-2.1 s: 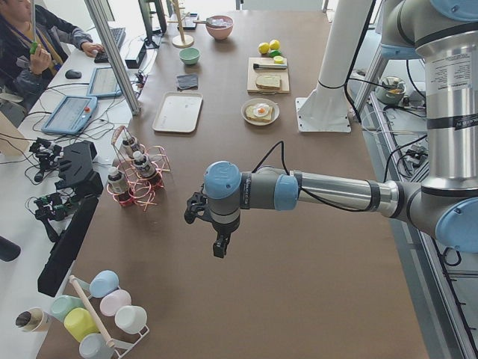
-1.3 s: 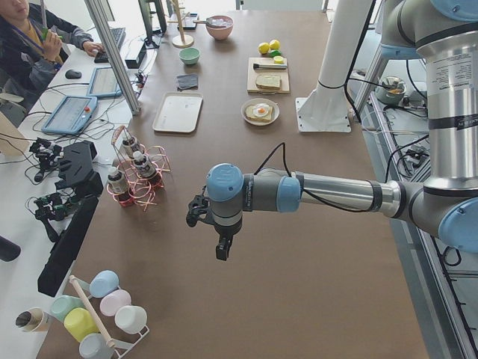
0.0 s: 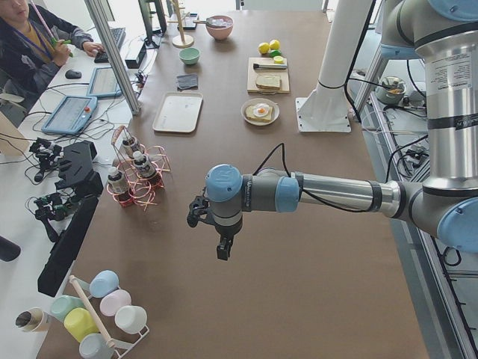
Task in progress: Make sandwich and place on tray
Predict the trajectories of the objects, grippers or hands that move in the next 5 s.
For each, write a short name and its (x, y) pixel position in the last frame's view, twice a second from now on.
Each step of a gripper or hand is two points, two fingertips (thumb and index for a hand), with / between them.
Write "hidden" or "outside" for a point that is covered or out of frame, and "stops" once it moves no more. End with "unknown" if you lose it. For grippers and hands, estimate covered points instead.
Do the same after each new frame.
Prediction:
robot's right gripper: (244, 7)/(241, 1) (244, 7)/(241, 1) (244, 7)/(241, 1) (243, 10)/(240, 5) (242, 15)/(239, 10) (241, 22)/(239, 17) (242, 38)/(242, 34) (252, 56)/(253, 52) (262, 70)/(263, 66) (267, 77)/(268, 73) (269, 80)/(269, 76)

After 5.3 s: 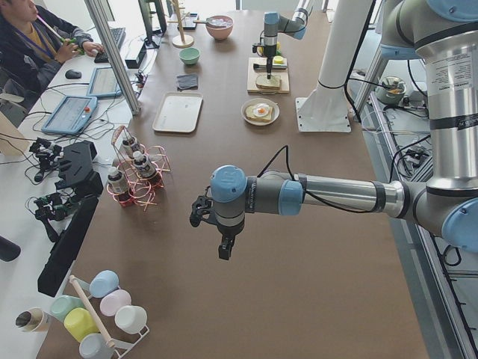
plain bread slice: (268, 82) (266, 86) (264, 90) (262, 96) (261, 104) (259, 109) (259, 109) (259, 109) hidden hidden hidden
robot's left gripper: (227, 255)/(235, 229) (227, 255)/(235, 229) (228, 256)/(236, 231) (229, 260)/(237, 234) (230, 262)/(237, 236) (230, 262)/(236, 236) (229, 261)/(236, 235) (223, 244)/(230, 219) (232, 198)/(235, 176) (240, 163)/(242, 145) (251, 142)/(253, 126)
robot's right gripper: (269, 81)/(269, 78) (269, 80)/(269, 80) (267, 83)/(267, 83) (263, 94)/(263, 94) (261, 104)/(261, 104) (261, 105)/(261, 105) (261, 106)/(261, 105) (259, 100)/(259, 98) (249, 85)/(251, 82) (242, 69)/(243, 66) (244, 47)/(243, 44)

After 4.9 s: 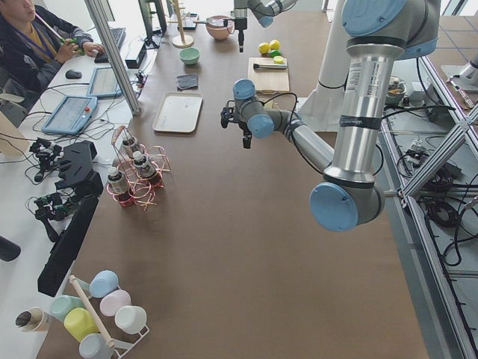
plain bread slice: hidden hidden hidden hidden (259, 109) (257, 108) (253, 106) (232, 105) (207, 105) (185, 105) (178, 105)
round white plate: (260, 111) (260, 111) (260, 111) (260, 111) (260, 111) (258, 110) (255, 109) (234, 107) (209, 108) (186, 108) (180, 109)
bread slice with fried egg: hidden hidden hidden (259, 112) (259, 112) (257, 111) (254, 109) (233, 108) (208, 109) (185, 110) (179, 110)
hand on the left: (69, 41)/(76, 44) (63, 36)/(71, 40) (58, 31)/(65, 37) (49, 25)/(53, 28) (34, 15)/(27, 10) (37, 16)/(35, 14) (45, 18)/(49, 21) (61, 37)/(68, 41) (66, 41)/(73, 45) stops
hand on the right: (94, 55)/(103, 51) (89, 54)/(96, 53) (83, 53)/(89, 55) (79, 52)/(84, 56) stops
robot's left gripper: (249, 146)/(251, 130) (256, 134)/(258, 121) (259, 134)/(260, 122) (261, 128)/(262, 123) (262, 127)/(263, 123) (262, 126)/(262, 125) (257, 123)/(257, 123) (233, 119)/(233, 119) (202, 118)/(202, 118) (189, 120)/(189, 120) (184, 121)/(184, 120)
robot's right gripper: (243, 52)/(242, 49) (250, 35)/(248, 31) (252, 24)/(250, 20) (253, 23)/(250, 18) (253, 23)/(250, 18) (253, 23)/(251, 18) (253, 22)/(251, 18) (254, 21)/(251, 17) stops

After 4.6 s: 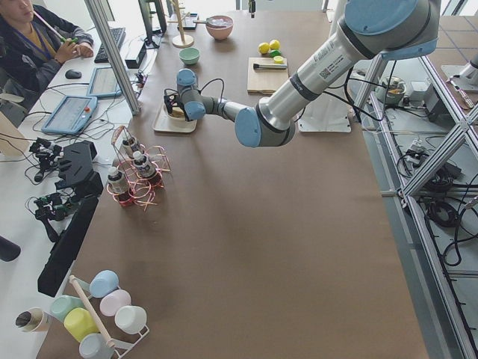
hand on the left: (68, 41)/(75, 44) (67, 41)/(75, 44) (64, 39)/(72, 43) (51, 33)/(59, 38) (45, 30)/(52, 36) (47, 32)/(53, 37) (56, 36)/(62, 41) (66, 41)/(74, 45) stops
robot's left gripper: (188, 121)/(187, 120) (184, 121)/(184, 121) (183, 122)/(183, 121) (181, 125)/(178, 114) (187, 141)/(184, 125) (195, 168)/(200, 150) (203, 211)/(213, 191) (221, 251)/(232, 227) (228, 261)/(238, 236) (231, 262)/(240, 236) (234, 272)/(241, 245)
robot's right gripper: (253, 19)/(251, 14) (253, 19)/(251, 14) (253, 19)/(251, 14) (253, 19)/(251, 14) (253, 19)/(251, 14) (253, 19)/(250, 14) (251, 19)/(249, 13) (251, 18)/(249, 12) (252, 17)/(250, 11) (250, 15)/(248, 9) (247, 11)/(246, 5)

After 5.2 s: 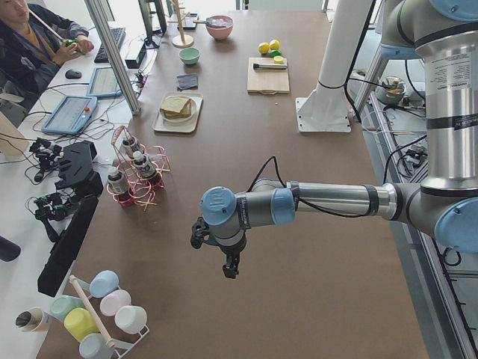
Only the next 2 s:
hand on the right: (79, 48)/(85, 52) (90, 44)/(95, 41) (96, 43)/(100, 36) stops

